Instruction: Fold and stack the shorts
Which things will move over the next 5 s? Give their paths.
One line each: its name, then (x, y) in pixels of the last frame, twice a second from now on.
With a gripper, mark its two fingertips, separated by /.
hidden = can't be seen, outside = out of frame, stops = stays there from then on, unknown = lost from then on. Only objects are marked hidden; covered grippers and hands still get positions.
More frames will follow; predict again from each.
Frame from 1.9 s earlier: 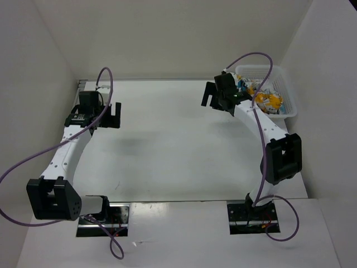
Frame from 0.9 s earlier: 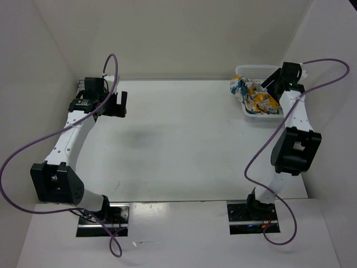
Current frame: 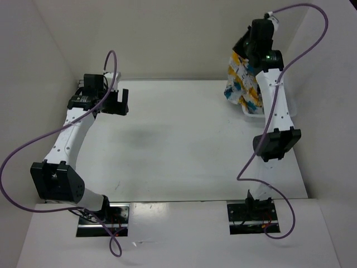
patterned white, teal and yellow shorts: (244, 84) (181, 78) (177, 161) (177, 165) (177, 165) (177, 165) (178, 164) (154, 142) (140, 125) (149, 127) (152, 128)
robot's left gripper: (110, 107)/(128, 110) (108, 98)/(126, 101) (105, 92)/(123, 95) (121, 136)/(135, 138) (139, 151)/(144, 152) (130, 137)/(140, 139) (137, 158)/(145, 160) (125, 101)/(125, 101) (165, 100)/(168, 103) (134, 116)/(134, 116) (103, 156)/(119, 156)
robot's right gripper: (236, 46)/(236, 46) (226, 6)/(226, 6) (186, 70)/(203, 75) (204, 74)/(225, 80) (208, 105)/(228, 111) (205, 97)/(225, 104) (207, 96)/(226, 102) (216, 91)/(234, 98) (227, 88)/(243, 98) (210, 106)/(224, 114) (200, 136)/(214, 142)

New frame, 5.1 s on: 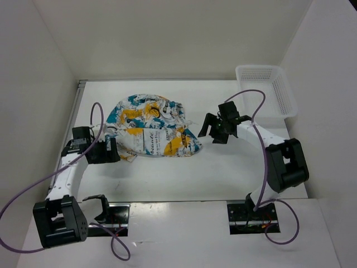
patterned white, teal and yellow shorts: (152, 128) (152, 128) (151, 127) (144, 94) (170, 106) (172, 121) (172, 122) (172, 123) (170, 111) (165, 98) (169, 122)
robot's left gripper: (103, 159)/(119, 158) (102, 153)/(118, 151) (112, 143)/(112, 143) (102, 89)/(102, 89) (95, 99)/(109, 101) (116, 134)/(121, 134) (126, 131)/(136, 131) (130, 130)/(130, 130) (120, 96)/(120, 96) (102, 98)/(102, 98) (105, 134)/(114, 131)
robot's right gripper: (199, 136)/(212, 142) (194, 142)/(206, 147) (196, 145)/(196, 145) (203, 75)/(203, 75) (220, 96)/(220, 96) (221, 134)/(225, 137) (213, 139)/(227, 148) (207, 148)/(214, 152) (205, 99)/(205, 99) (216, 98)/(216, 98) (215, 128)/(227, 135)

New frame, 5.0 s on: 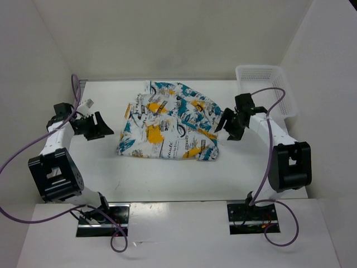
patterned white, teal and yellow shorts: (169, 124) (169, 124) (168, 122) (168, 115) (171, 115) (172, 115) (172, 116) (172, 115) (174, 113) (176, 118) (176, 119)
robot's left gripper: (105, 135)/(114, 132) (110, 159)/(120, 154) (117, 155)/(121, 154) (115, 125)/(115, 125) (108, 125)/(108, 125) (117, 146)/(125, 145) (125, 151)/(129, 151) (128, 146)/(132, 146) (125, 132)/(125, 132) (124, 121)/(124, 121) (117, 123)/(127, 122)
robot's right gripper: (216, 131)/(227, 138) (205, 155)/(216, 161) (205, 156)/(209, 159) (205, 114)/(205, 114) (215, 133)/(215, 133) (214, 131)/(223, 136) (212, 135)/(219, 139) (213, 136)/(215, 137) (216, 138)/(216, 138) (218, 146)/(219, 146) (213, 143)/(225, 149)

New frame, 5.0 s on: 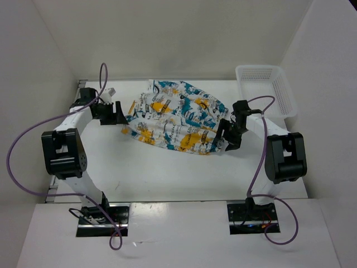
robot's left gripper: (117, 123)/(127, 122) (124, 135)/(132, 135) (131, 129)/(136, 129) (133, 128)/(139, 129) (136, 125)/(140, 125) (137, 124)/(137, 124) (130, 130)/(130, 130) (130, 136)/(130, 136) stops
robot's right gripper: (213, 143)/(225, 149) (215, 140)/(223, 146) (214, 141)/(221, 147) (214, 141)/(221, 148) (214, 143)/(221, 149) (214, 143)/(221, 149) (212, 147)/(220, 154) (208, 149)/(215, 156) (208, 149)/(214, 158) (212, 150)/(216, 160) (209, 147)/(212, 155)

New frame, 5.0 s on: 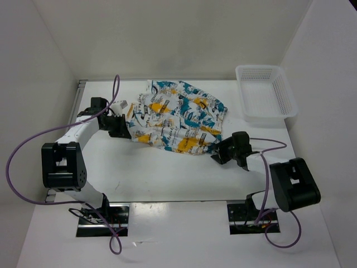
patterned white, teal and yellow shorts: (176, 119) (179, 115) (184, 117) (186, 122) (186, 122) (186, 124) (184, 130) stops
robot's left gripper: (131, 137)/(131, 137) (123, 127)/(123, 127) (120, 128)/(120, 128) (132, 132)/(139, 133) (141, 132)/(145, 133) (138, 138)/(138, 138) (129, 157)/(135, 156) (126, 166)/(135, 164) (128, 157)/(137, 156) (133, 155)/(134, 155) (133, 153)/(133, 153)
robot's right gripper: (209, 147)/(212, 155) (217, 131)/(217, 131) (227, 137)/(227, 137) (228, 155)/(228, 155) (228, 155)/(228, 155) (228, 154)/(228, 154) (226, 159)/(230, 168) (226, 157)/(231, 168) (224, 157)/(230, 168) (224, 156)/(229, 168) (224, 160)/(228, 170)

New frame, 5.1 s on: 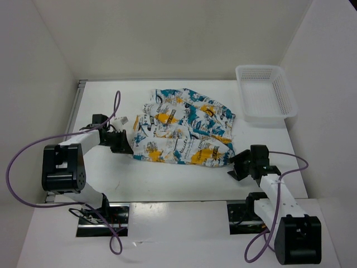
patterned white, teal and yellow shorts: (184, 130) (183, 126) (178, 104) (175, 83) (169, 100) (161, 129) (158, 139) (157, 135) (160, 142) (163, 148) (166, 150)
robot's left gripper: (133, 153)/(133, 153) (133, 151)/(133, 151) (119, 93)/(119, 93) (98, 56)/(98, 56) (63, 35)/(63, 35) (84, 48)/(84, 48) (106, 81)/(106, 81) (104, 78)/(104, 78) (116, 117)/(116, 117) (124, 162)/(125, 162) (117, 156)/(127, 157)
robot's right gripper: (224, 161)/(228, 171) (220, 159)/(220, 160) (225, 85)/(225, 85) (233, 67)/(233, 67) (272, 74)/(272, 74) (235, 93)/(235, 93) (205, 99)/(205, 99) (201, 91)/(201, 91) (212, 116)/(212, 116) (219, 136)/(219, 136) (219, 134)/(228, 139)

